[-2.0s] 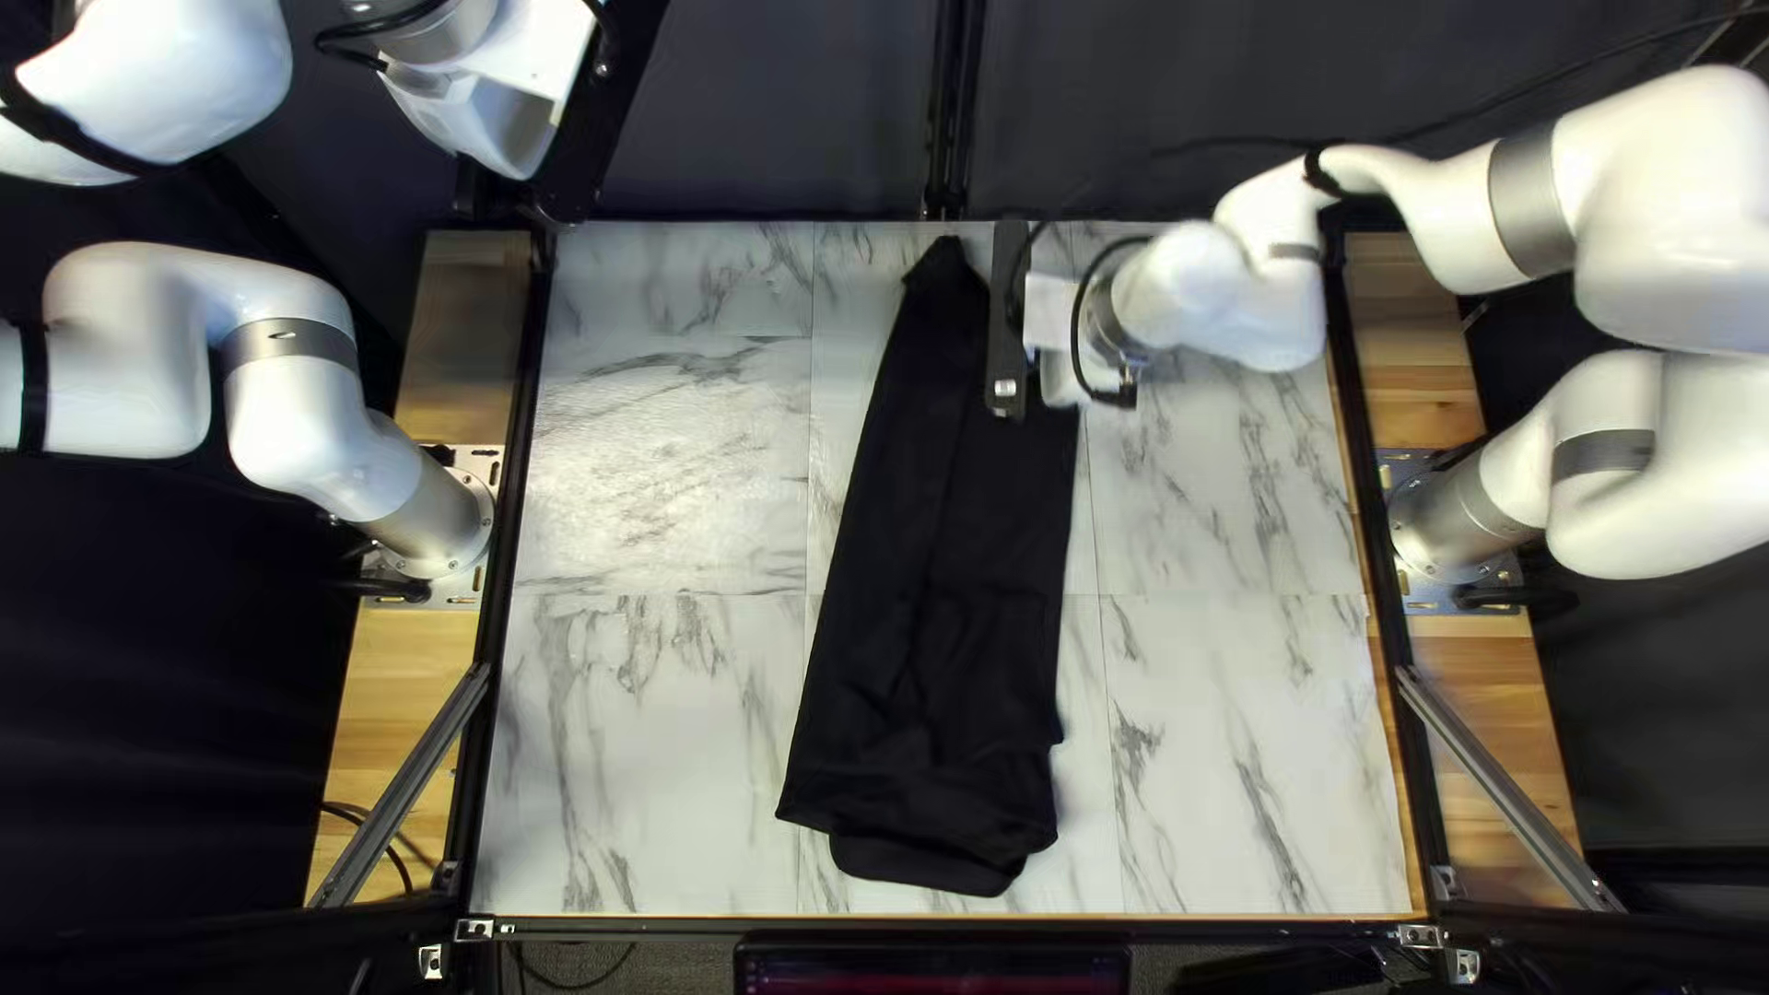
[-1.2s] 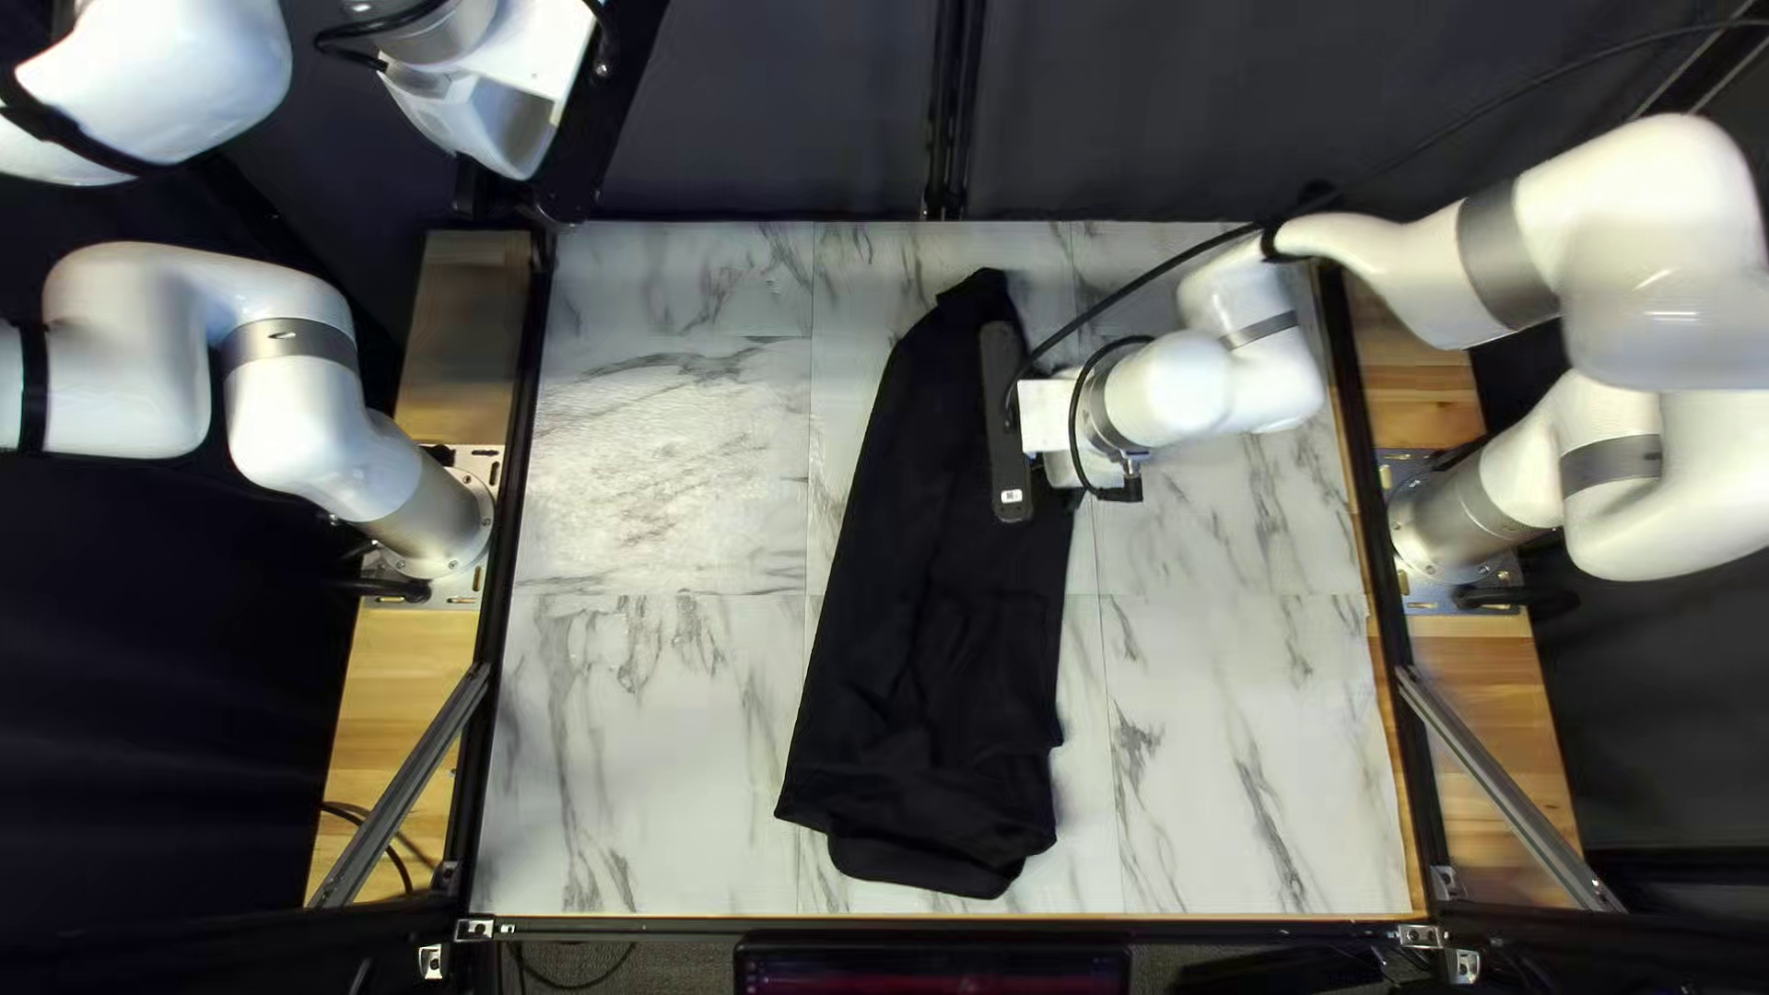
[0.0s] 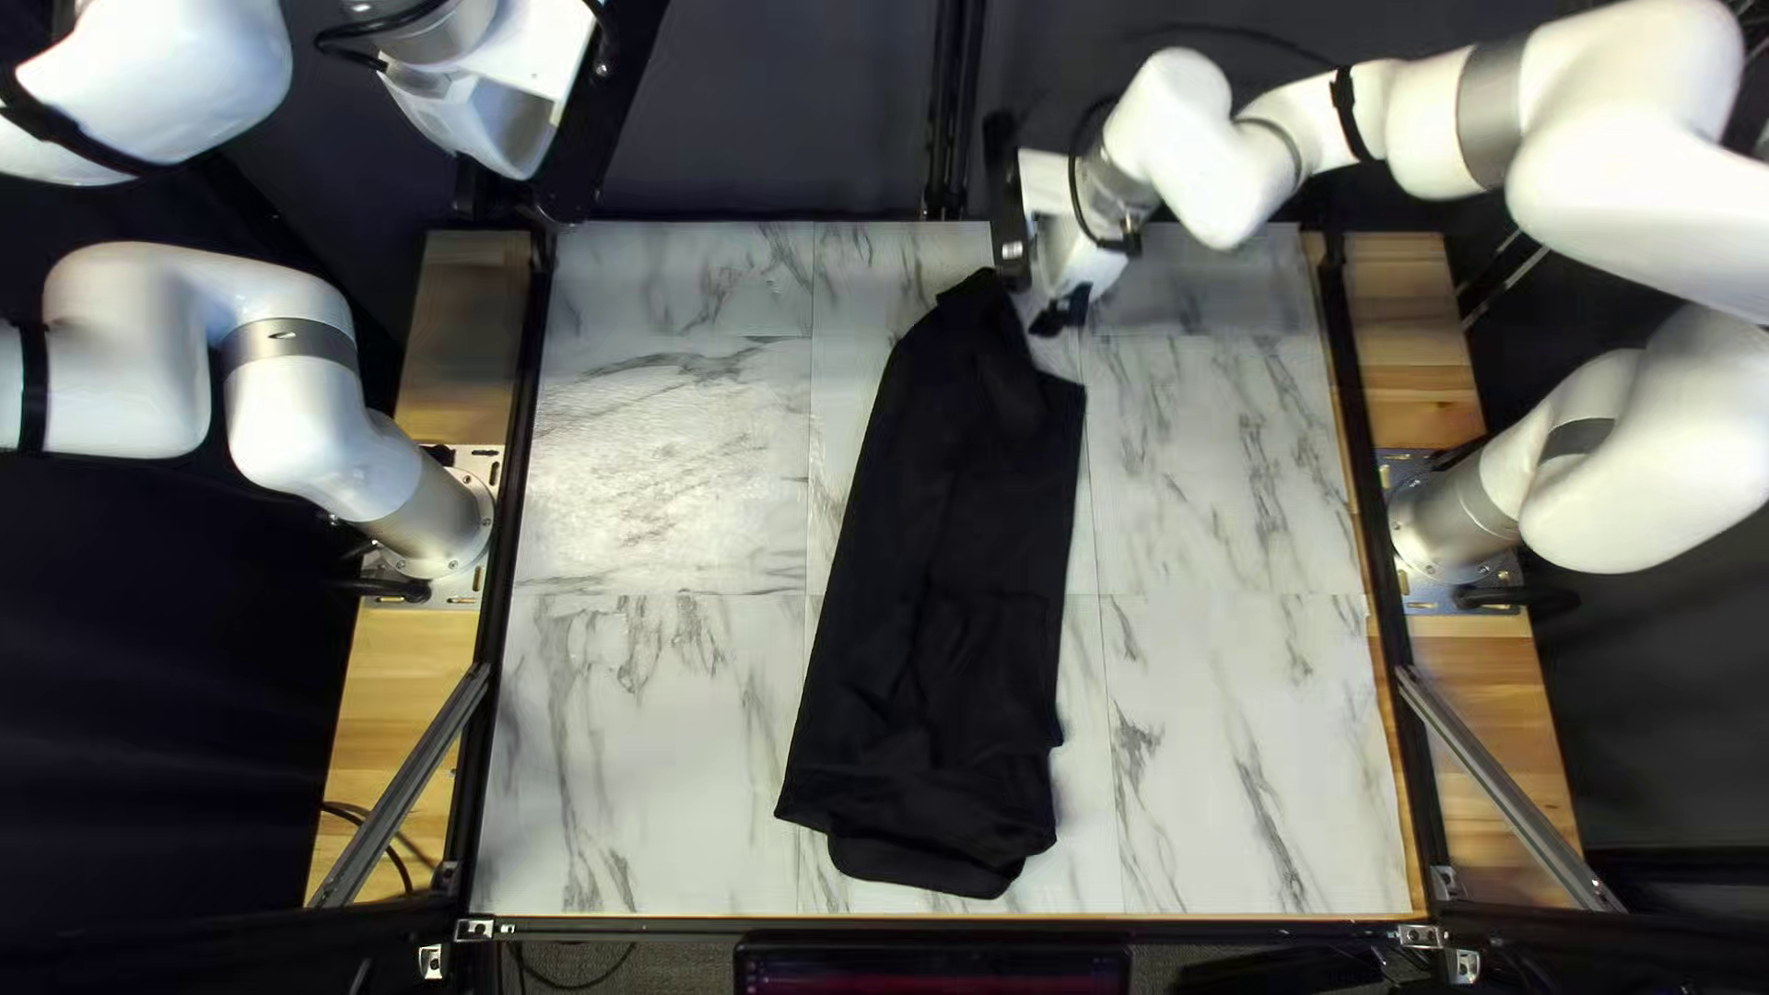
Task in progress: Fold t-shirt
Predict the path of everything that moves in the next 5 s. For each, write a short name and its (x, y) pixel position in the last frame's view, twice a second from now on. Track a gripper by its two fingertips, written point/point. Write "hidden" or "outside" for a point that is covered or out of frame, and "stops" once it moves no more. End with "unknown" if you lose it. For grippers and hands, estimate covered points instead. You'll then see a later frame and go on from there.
right gripper: (1020, 287)/(1036, 334) (998, 273)/(1014, 320) (994, 276)/(1005, 311) (993, 292)/(998, 305) (992, 320)/(995, 331) (980, 371)/(985, 382) (971, 413)/(977, 428) (977, 363)/(1000, 418) (984, 347)/(1008, 404) (979, 369)/(991, 398) (970, 371)/(975, 384)

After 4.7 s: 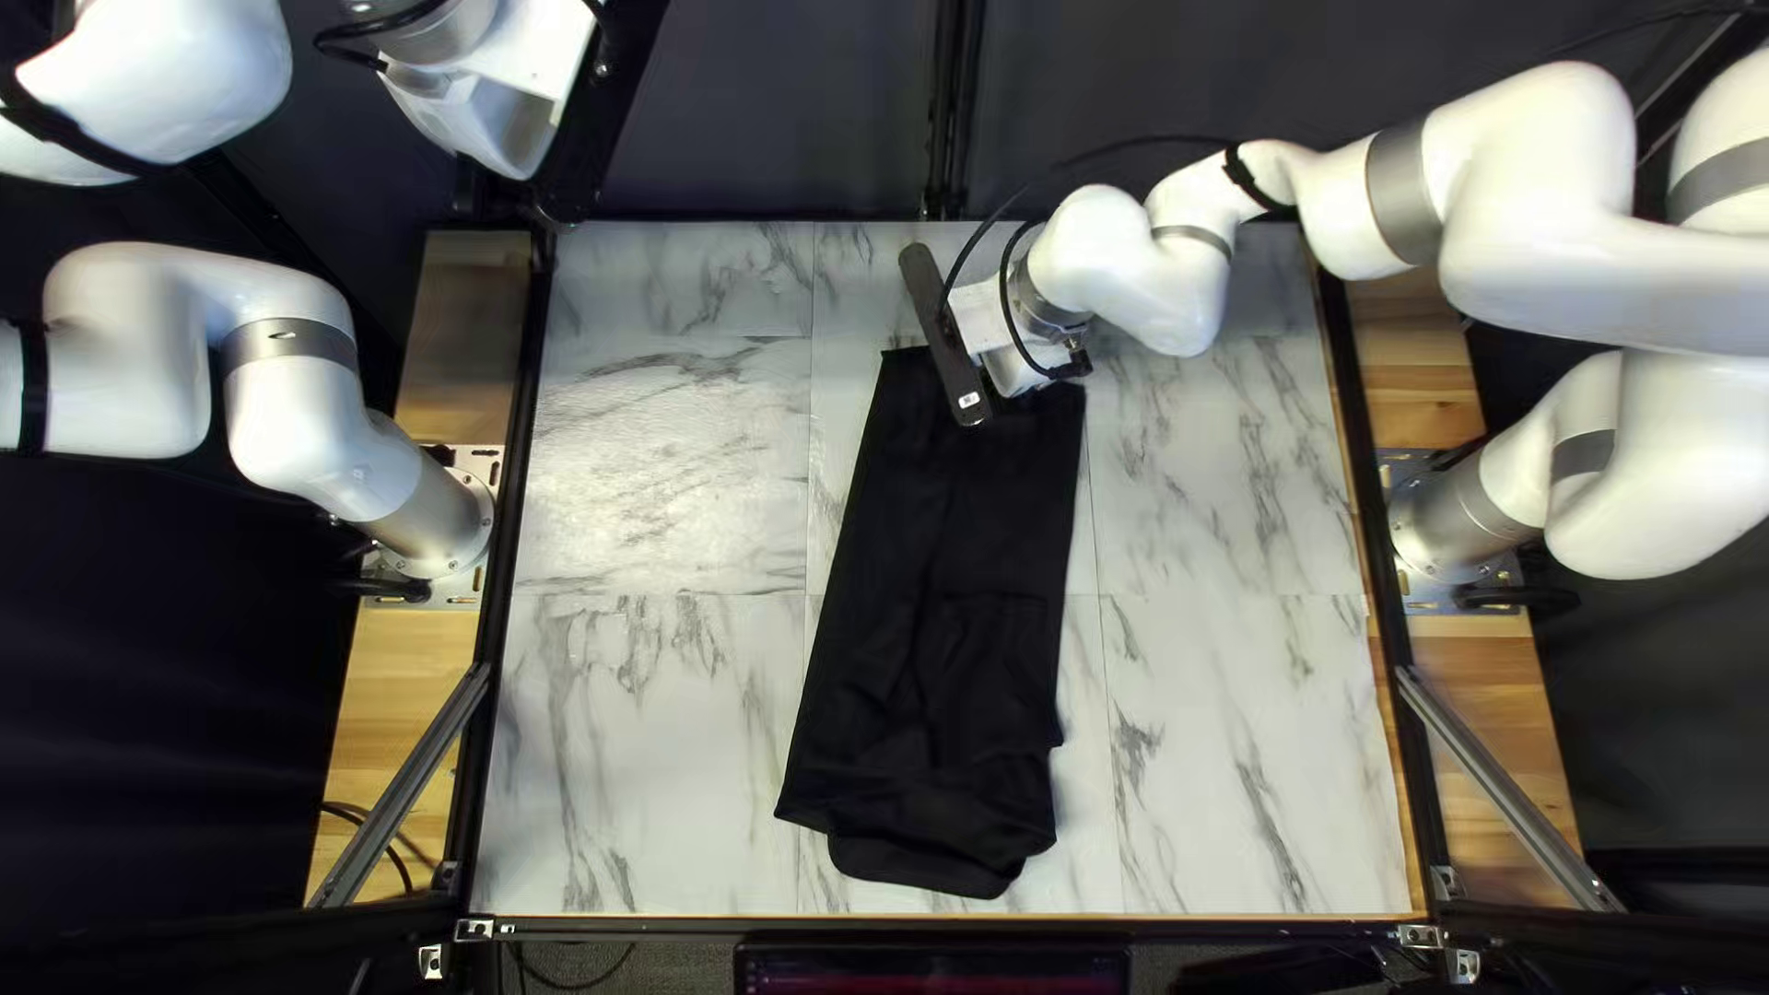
right gripper: (978, 381)/(984, 395) (966, 366)/(970, 378) (956, 347)/(959, 358) (969, 320)/(971, 331) (972, 306)/(974, 317) (967, 346)/(970, 357) (964, 369)/(967, 385) (959, 376)/(967, 411) (957, 385)/(966, 427) (959, 397)/(962, 410) (965, 359)/(968, 372)

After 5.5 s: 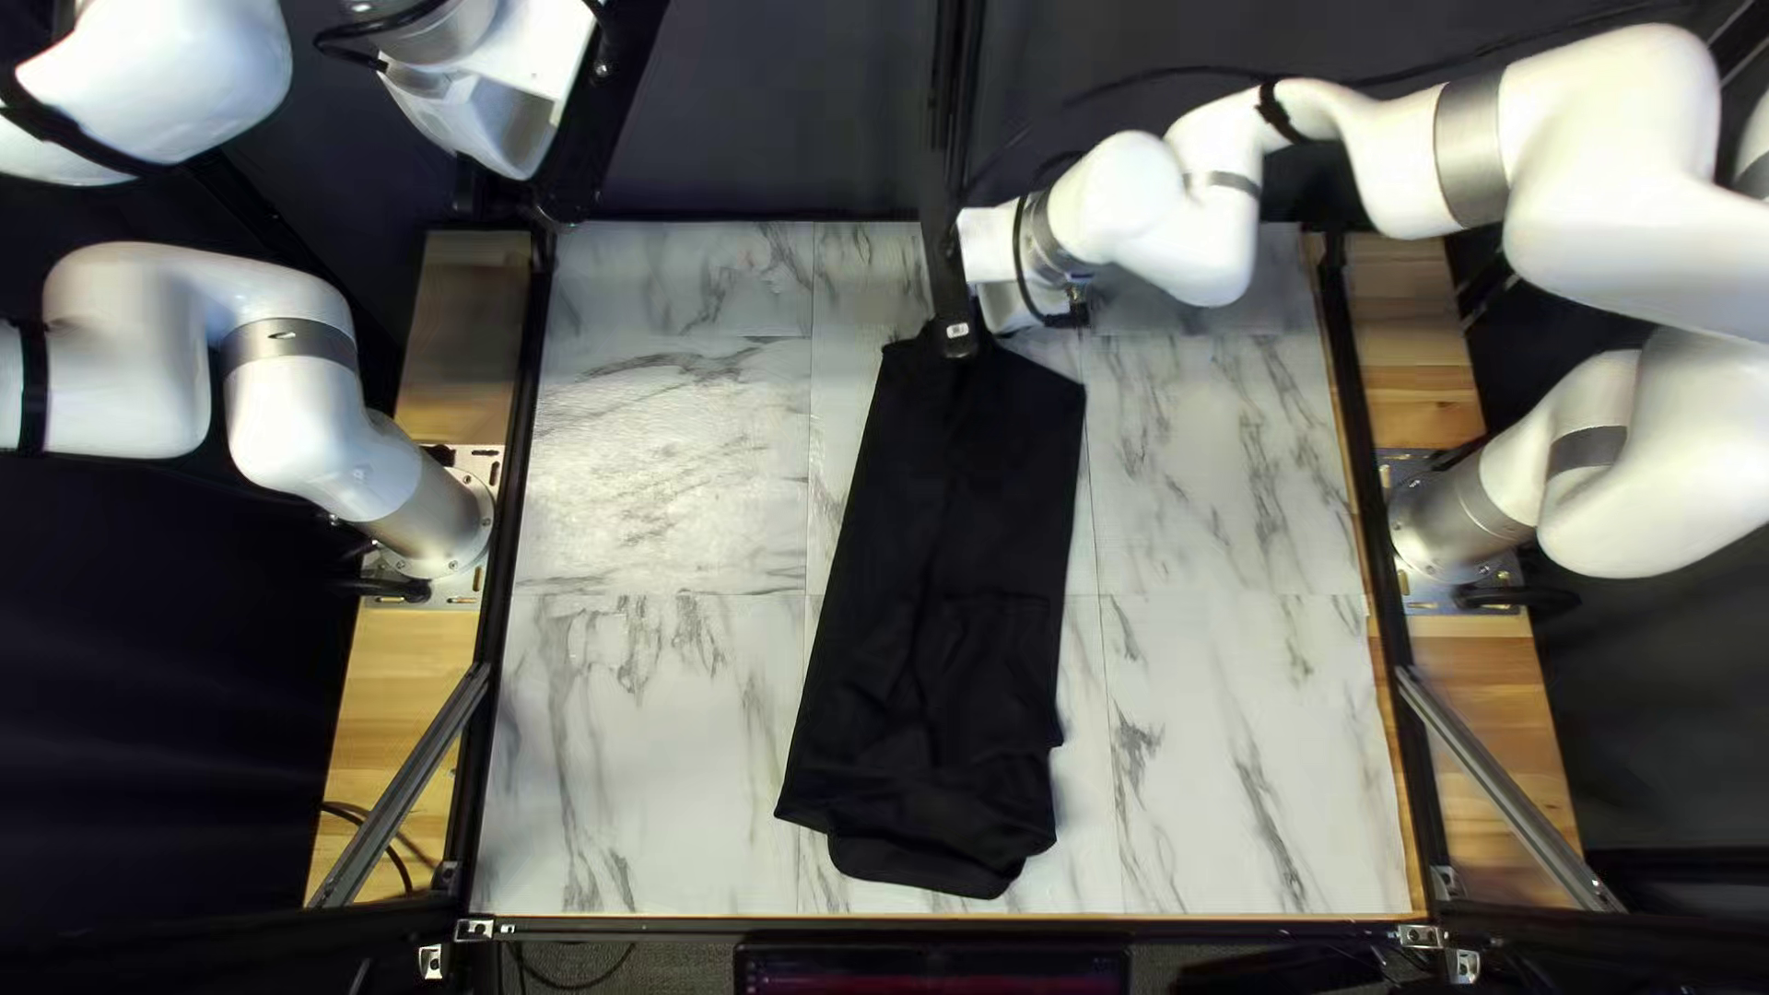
right gripper: (970, 323)/(973, 334) (1001, 300)/(1004, 311) (999, 291)/(1001, 302) (1006, 277)/(1008, 288) (1013, 268)/(1016, 279) (983, 305)/(986, 316) (957, 351)/(960, 362) (933, 388)/(935, 399) (911, 425)/(916, 440) (928, 404)/(938, 440) (956, 365)/(973, 426)

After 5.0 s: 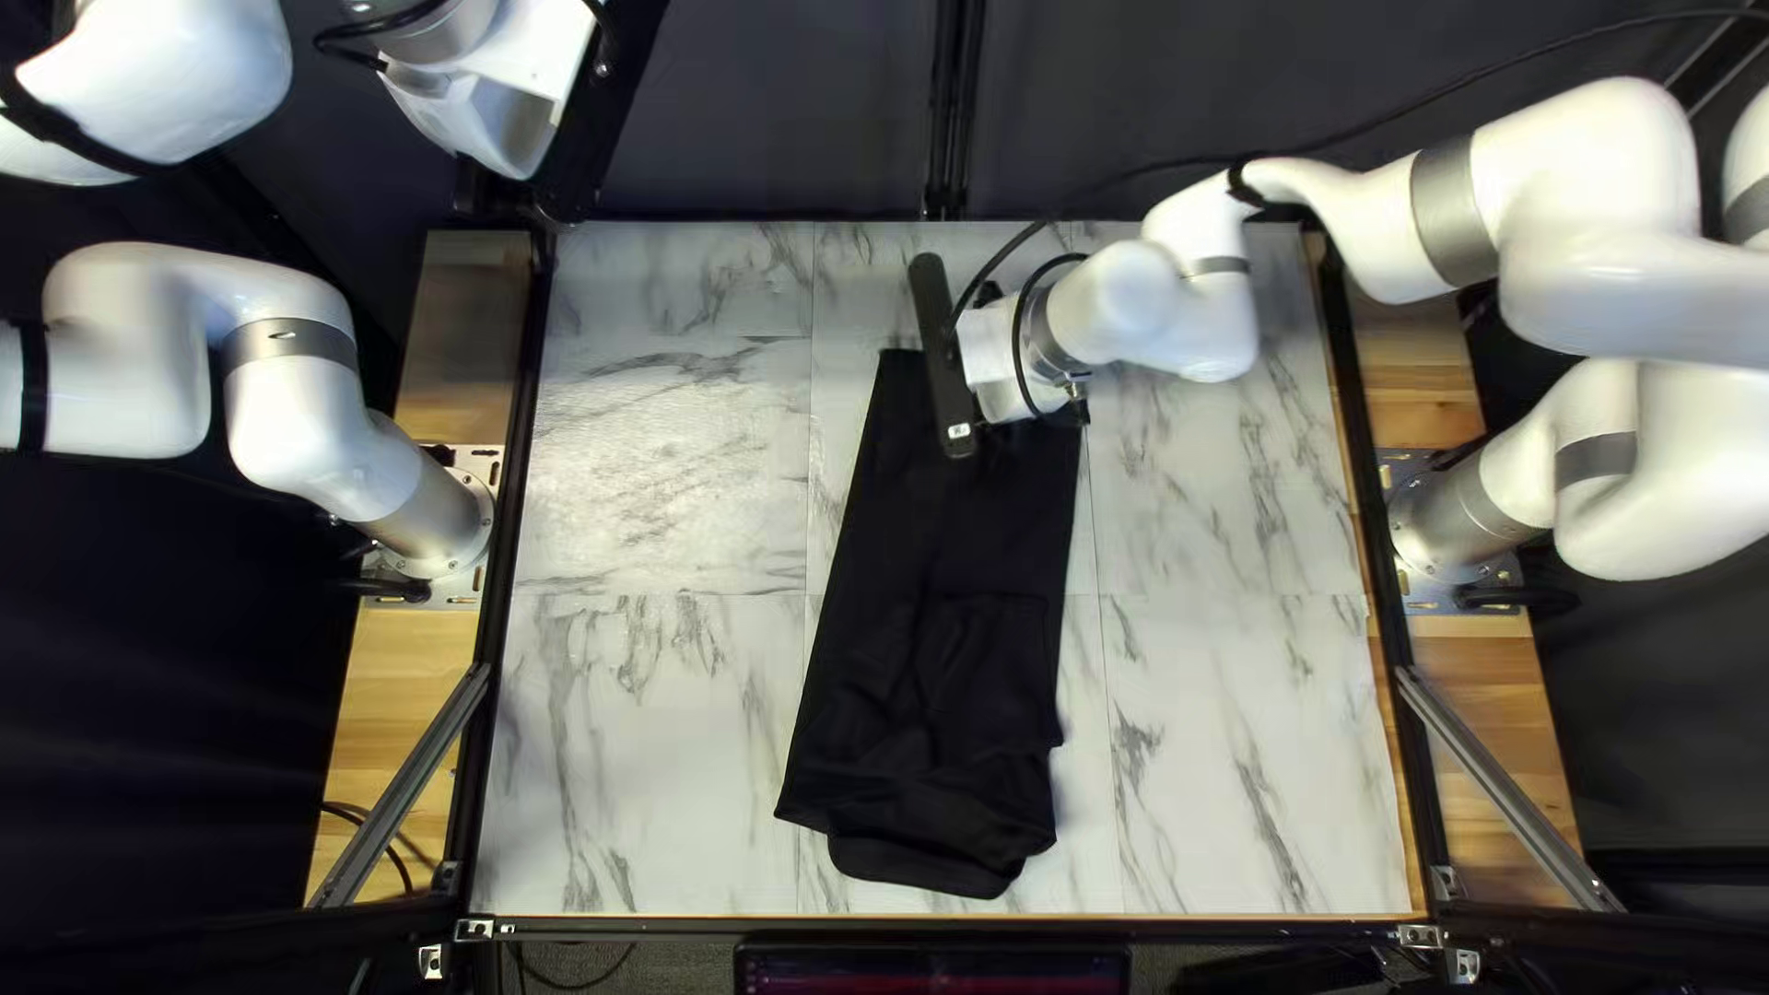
right gripper: (956, 365)/(973, 426) (982, 365)/(980, 426) (1008, 365)/(988, 426) (1023, 367)/(992, 428) (1011, 377)/(974, 435) (1009, 379)/(970, 437) (1000, 392)/(980, 422) (990, 403)/(982, 414) stops

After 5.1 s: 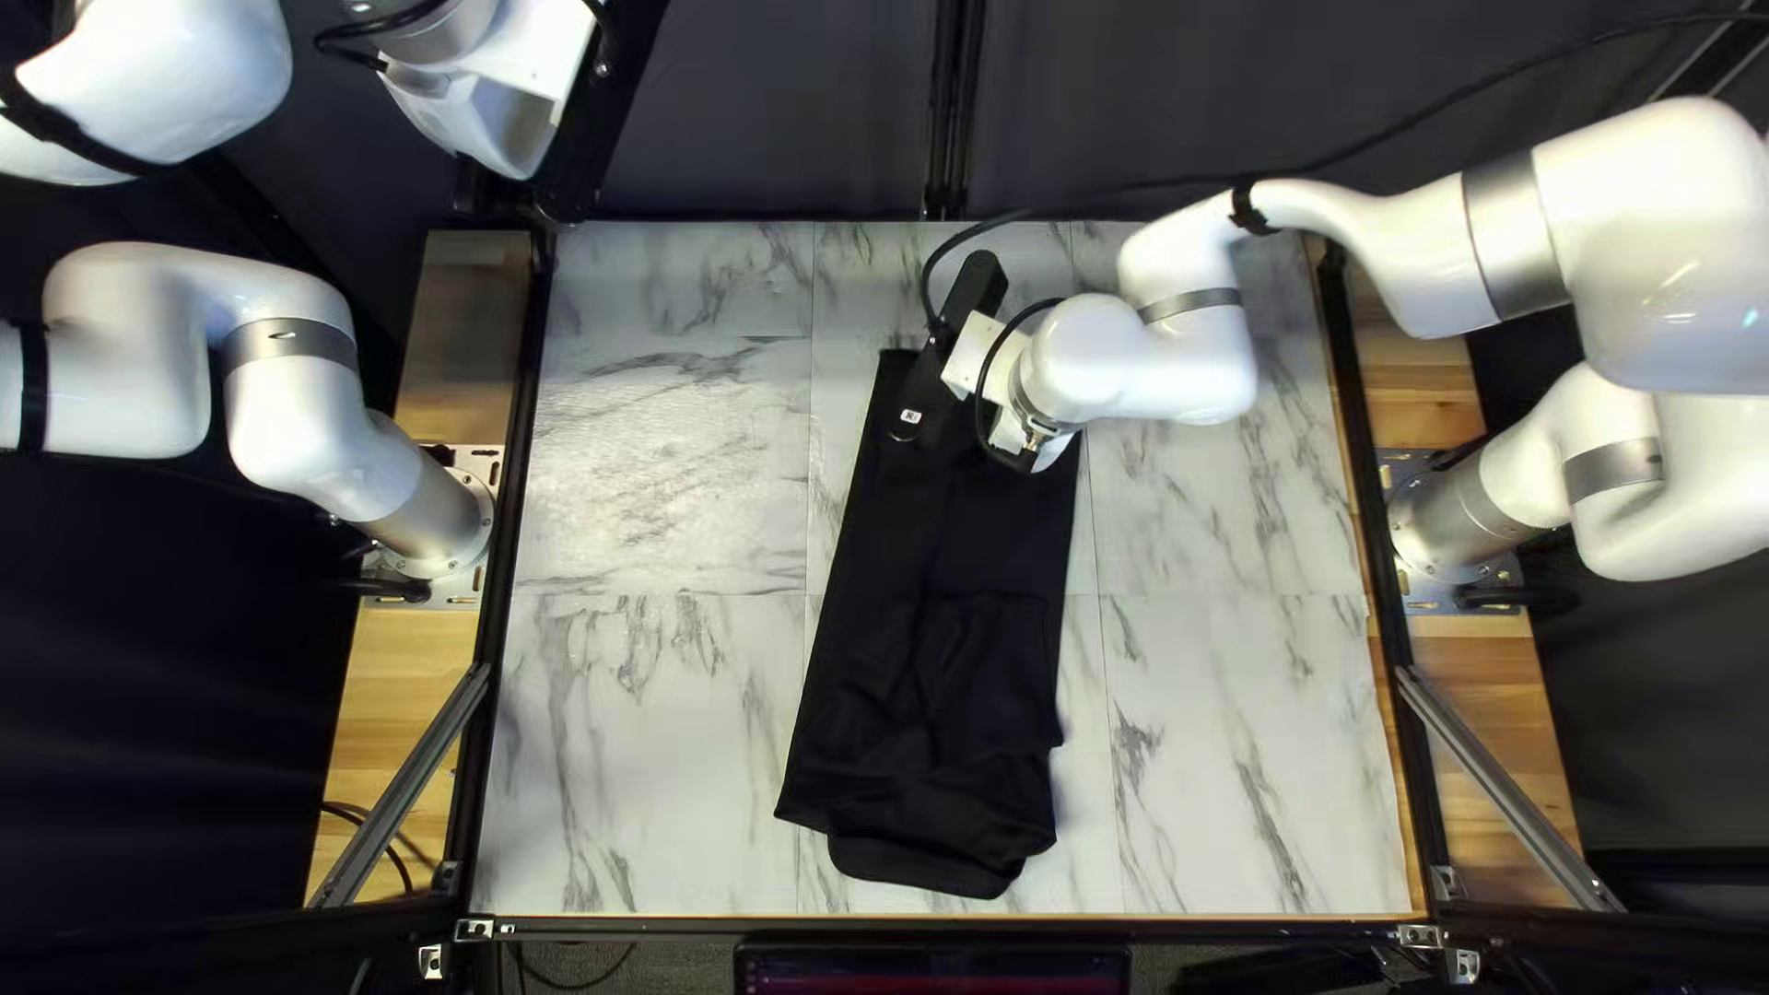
right gripper: (978, 395)/(951, 439) (979, 396)/(946, 457) (995, 412)/(962, 473) (979, 436)/(970, 449) (978, 439)/(970, 451) (991, 438)/(971, 462) (1004, 436)/(972, 474) (1007, 441)/(978, 477) (992, 448)/(983, 459) (979, 440)/(971, 451) (976, 428)/(953, 470)

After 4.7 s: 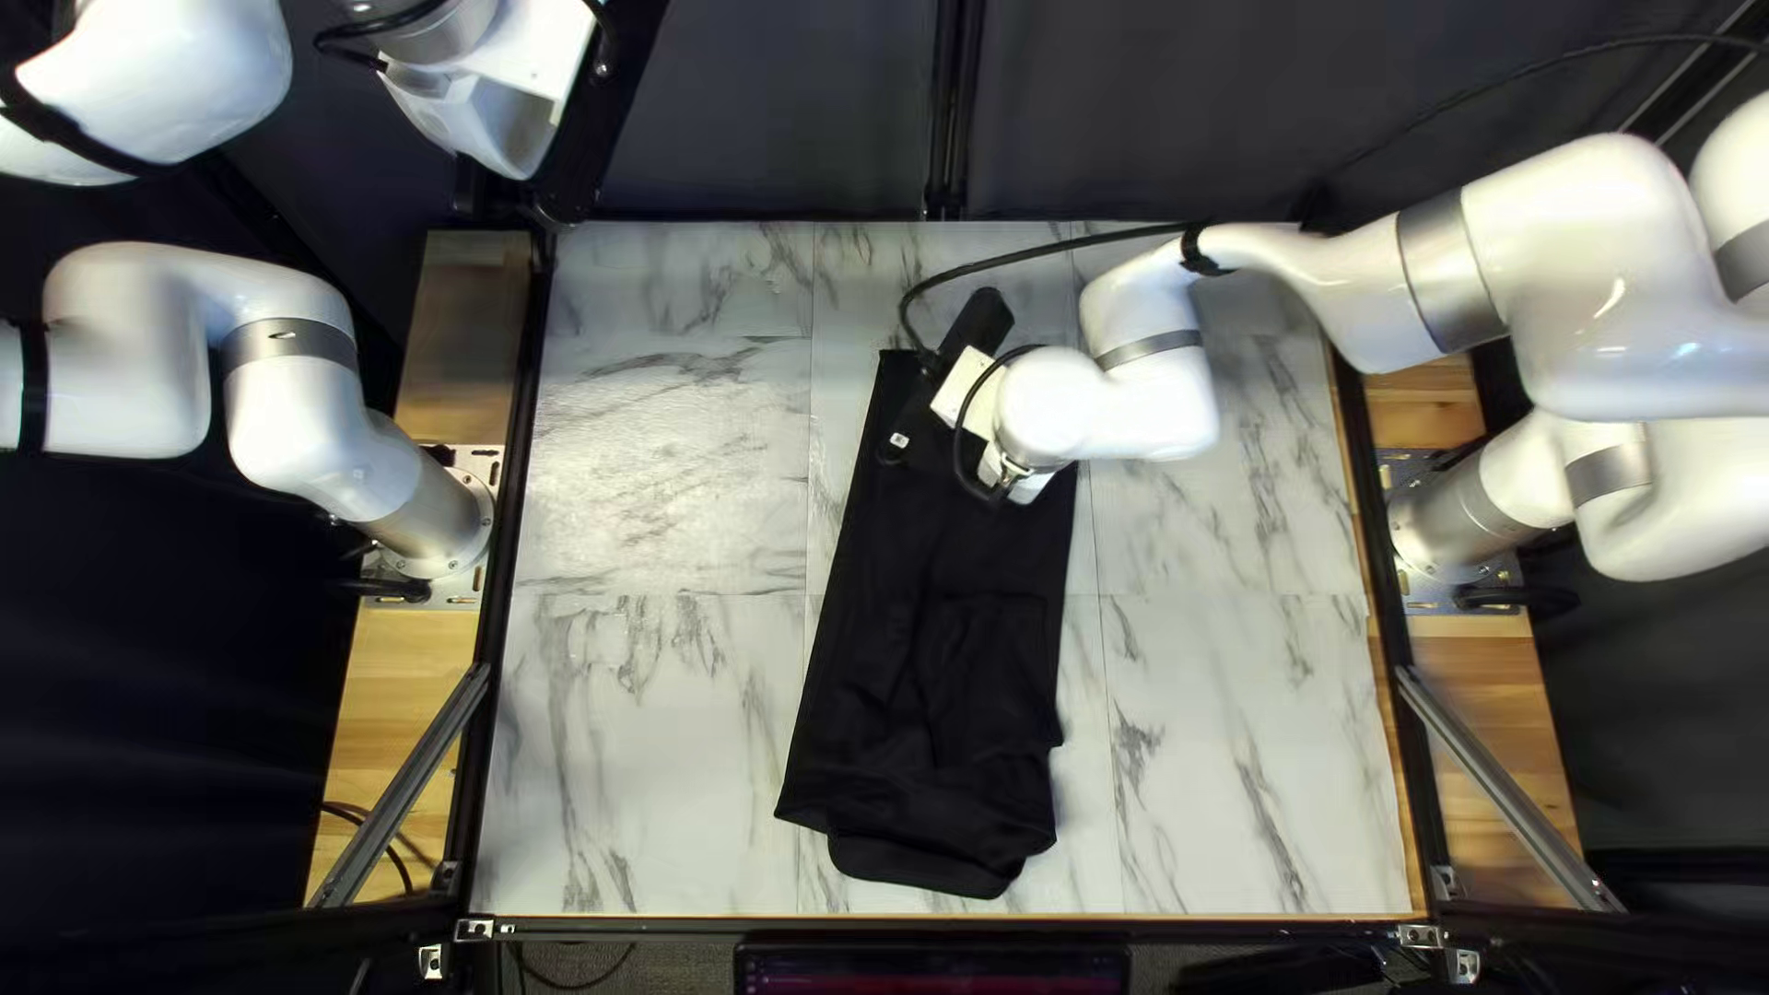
right gripper: (973, 437)/(965, 448) (977, 423)/(952, 473) (976, 421)/(950, 482) (973, 428)/(949, 489) (978, 437)/(953, 498) (998, 425)/(968, 485) (1037, 436)/(994, 490) (1038, 445)/(1011, 478) (1027, 451)/(1018, 462) (1010, 451)/(1002, 462) (1003, 451)/(995, 462)

